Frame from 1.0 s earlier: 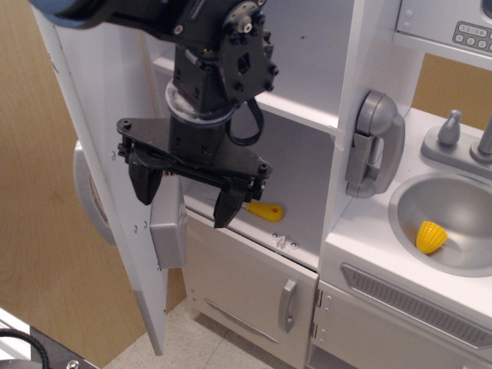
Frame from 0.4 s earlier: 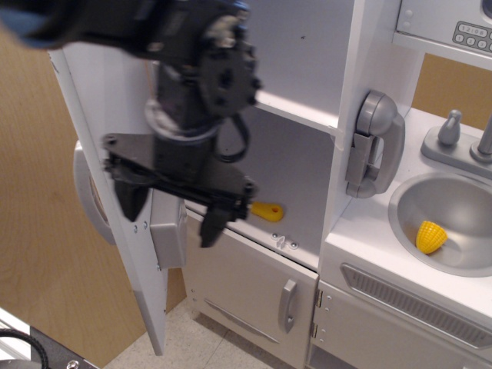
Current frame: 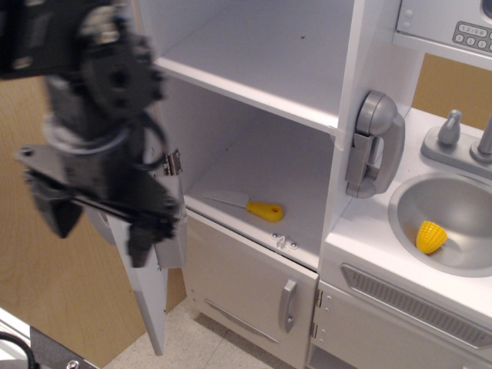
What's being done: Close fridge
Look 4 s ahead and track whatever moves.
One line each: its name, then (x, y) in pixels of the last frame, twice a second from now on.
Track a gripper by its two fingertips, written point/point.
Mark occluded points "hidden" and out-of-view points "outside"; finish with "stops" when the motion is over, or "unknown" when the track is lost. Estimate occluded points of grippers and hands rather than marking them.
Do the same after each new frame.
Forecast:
white fridge door: (123, 138) (123, 138) (136, 138) (167, 136) (198, 135) (223, 130) (238, 126) (244, 123) (244, 123)
black robot gripper: (63, 238)/(137, 267) (7, 217)/(66, 249) (20, 173)/(54, 201) (69, 149)/(120, 173) (118, 126)/(185, 144) (165, 100)/(231, 111) (194, 86)/(257, 92) (197, 84)/(258, 91) (149, 121)/(213, 135)

